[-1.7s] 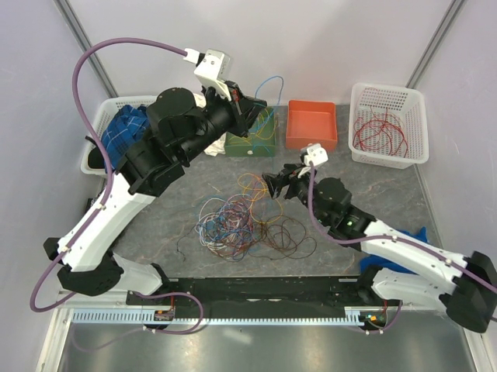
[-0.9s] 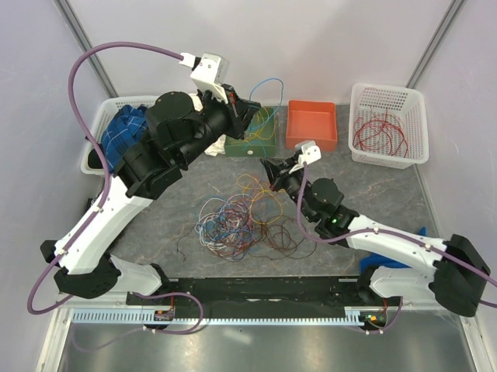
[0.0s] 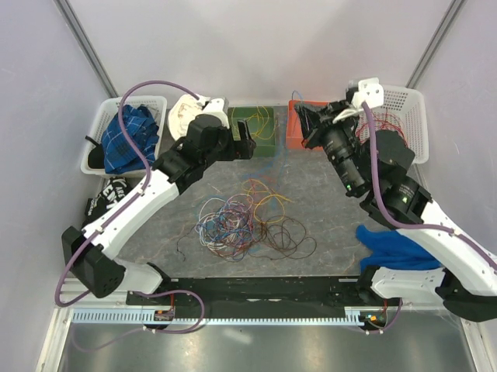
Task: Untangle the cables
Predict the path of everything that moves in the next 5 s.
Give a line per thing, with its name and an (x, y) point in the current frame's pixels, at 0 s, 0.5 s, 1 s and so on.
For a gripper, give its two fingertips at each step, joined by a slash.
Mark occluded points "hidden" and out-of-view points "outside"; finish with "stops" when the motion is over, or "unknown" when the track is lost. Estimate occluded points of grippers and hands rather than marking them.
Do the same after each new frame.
light blue cable: (281, 147) (299, 135) (316, 123) (314, 102) (314, 97) (315, 95) (313, 101) (308, 115) (305, 122) (305, 124) hidden
robot's left gripper: (228, 144)/(254, 144) (218, 160)/(241, 155) (214, 176)/(235, 169) (210, 197)/(228, 186) (208, 203)/(226, 193) (211, 207)/(229, 197) (213, 211)/(231, 201) (212, 214)/(231, 204) (213, 215)/(231, 205) (214, 216)/(231, 206) (207, 217)/(226, 206)
robot's right gripper: (299, 103)/(299, 103) (345, 23)/(345, 23) (352, 10)/(352, 10) (347, 18)/(347, 18) (343, 6)/(343, 6) (346, 18)/(346, 18) (353, 5)/(353, 5) (332, 56)/(332, 56) (320, 86)/(320, 86) (306, 97)/(324, 101) (267, 135)/(285, 134)

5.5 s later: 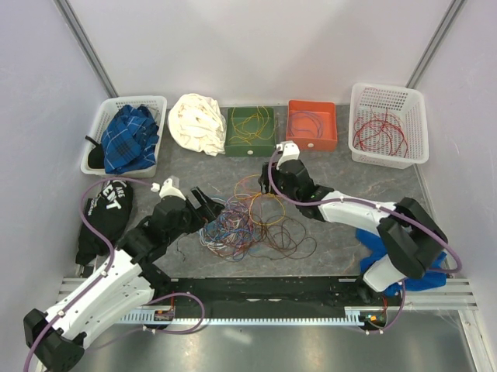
light blue cable: (228, 226) (228, 226) (228, 226) (229, 227) (235, 228) (232, 193) (236, 189) (241, 192) (241, 193) (245, 196) (260, 182)
dark blue cable: (231, 226) (231, 226) (231, 226) (233, 227) (237, 228) (236, 201) (239, 197) (242, 201) (243, 202) (243, 203) (245, 209)
tangle of multicoloured cables: (250, 225) (250, 223) (250, 224) (251, 226) (254, 226) (245, 208) (243, 205) (244, 207) (244, 208) (244, 208) (246, 213)
robot's left gripper: (203, 217)/(222, 206) (197, 219)/(215, 207) (196, 214)/(215, 204) (210, 223)/(229, 218) (228, 227)/(228, 227) (232, 177)/(232, 177) (240, 173)/(240, 173) (244, 179)/(244, 179) (245, 180)/(245, 180) (244, 179)/(244, 179) (222, 186)/(247, 187)
robot's right gripper: (261, 180)/(277, 177) (262, 184)/(262, 184) (270, 198)/(270, 198) (275, 207)/(288, 202) (280, 204)/(294, 199) (284, 203)/(297, 198) (272, 202)/(288, 191) (249, 207)/(261, 195) (253, 216)/(266, 206) (262, 207)/(262, 207) (291, 165)/(291, 165)

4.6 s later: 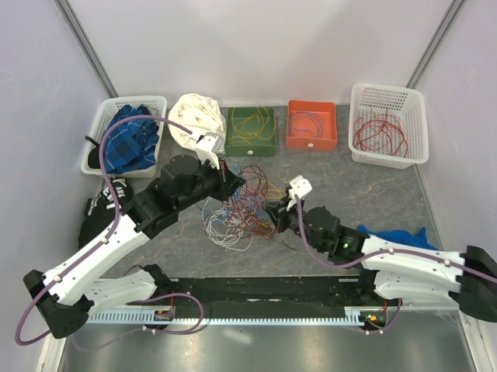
light blue cable: (245, 197) (262, 179) (279, 161) (283, 158) (282, 157) (285, 160) (260, 141) (268, 148) (269, 156) (276, 157) (293, 141)
dark blue cable: (243, 203) (245, 210) (247, 216) (247, 219) (247, 219) (248, 220) (245, 215) stops
tangle of multicoloured cables: (244, 208) (246, 214) (249, 220) stops
robot's left gripper: (244, 180)/(244, 180) (221, 187)/(245, 188) (222, 183)/(242, 190) (251, 178)/(265, 199) (268, 177)/(279, 196) (282, 191)/(282, 191) (275, 132)/(275, 132) (281, 132)/(281, 132) (286, 150)/(286, 150) (287, 158)/(287, 158) (247, 152)/(270, 161)
robot's right gripper: (264, 205)/(264, 205) (296, 160)/(296, 160) (298, 143)/(298, 143) (299, 142)/(299, 142) (295, 146)/(295, 146) (301, 145)/(301, 145) (307, 170)/(330, 161) (287, 185)/(306, 171) (276, 176)/(294, 162) (268, 170)/(268, 170) (283, 146)/(283, 146)

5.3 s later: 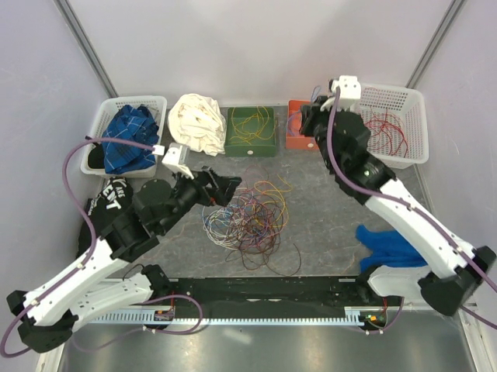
light blue cable: (303, 112) (304, 113) (304, 117) (304, 125) stops
dark blue cable: (245, 215) (245, 215) (245, 215) (245, 215) (245, 215) (246, 216) (248, 218) (248, 220) (248, 223) stops
robot's left gripper: (216, 173)/(240, 177) (209, 205)/(230, 205) (213, 210)/(235, 210) (214, 212)/(237, 211) (213, 214)/(235, 211) (211, 214)/(235, 209) (217, 207)/(240, 201) (225, 204)/(246, 200) (220, 208)/(242, 204) (210, 216)/(233, 212) (226, 215)/(226, 215)
robot's right gripper: (305, 105)/(305, 105) (309, 85)/(309, 85) (307, 82)/(320, 85) (283, 95)/(305, 98) (259, 199)/(277, 194) (262, 214)/(269, 211) (279, 224)/(287, 222) (282, 221)/(296, 217) (290, 211)/(304, 207) (292, 212)/(307, 207) (294, 212)/(309, 208)

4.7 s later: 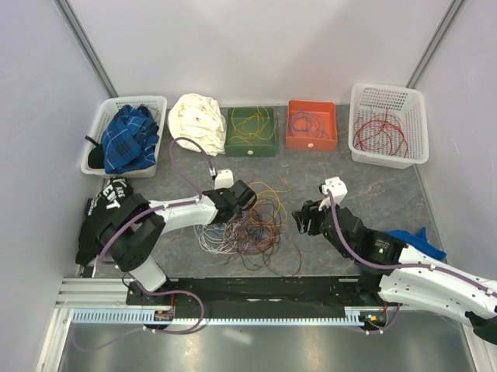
dark blue cable: (248, 226) (248, 223) (249, 183) (253, 190) (255, 194) (256, 194) (256, 193) (262, 184) (274, 167) (287, 142) (288, 143)
tangle of multicoloured cables: (247, 227) (247, 226) (256, 208) (256, 213) (256, 215) (255, 217) (254, 219) (254, 221) (255, 226) stops
robot's left gripper: (219, 214)/(232, 212) (230, 209)/(230, 209) (247, 174)/(247, 174) (251, 178)/(251, 178) (252, 178)/(252, 178) (252, 179)/(252, 179) (251, 179)/(251, 179) (249, 179)/(249, 179) (214, 189)/(239, 189) (223, 187)/(242, 193) (255, 183)/(270, 202)
robot's right gripper: (294, 212)/(308, 208) (294, 212)/(309, 208) (288, 209)/(302, 203) (265, 186)/(278, 175) (251, 184)/(261, 176) (254, 178)/(265, 171) (255, 177)/(263, 172) (263, 172)/(263, 172) (295, 129)/(295, 129) (300, 104)/(300, 104) (301, 104)/(301, 104)

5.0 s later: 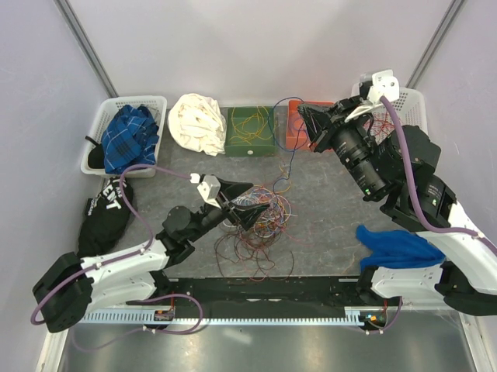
dark blue cable: (288, 143) (285, 142) (286, 154) (278, 167) (270, 172) (275, 175) (293, 137) (305, 109) (309, 109) (314, 124) (315, 126)
robot's left gripper: (253, 184)/(268, 203) (282, 185)/(282, 185) (256, 122)/(256, 122) (272, 157)/(272, 157) (272, 161)/(272, 161) (268, 158)/(269, 159) (228, 185)/(254, 187) (217, 208)/(242, 207) (212, 219)/(235, 216) (213, 222)/(236, 218) (214, 223)/(235, 217)
robot's right gripper: (302, 104)/(302, 104) (299, 108)/(299, 108) (324, 146)/(324, 146) (295, 169)/(302, 167) (277, 174)/(295, 164) (275, 168)/(275, 168) (306, 116)/(306, 116) (315, 89)/(315, 89) (322, 86)/(322, 86) (310, 84)/(332, 90) (276, 143)/(293, 143)

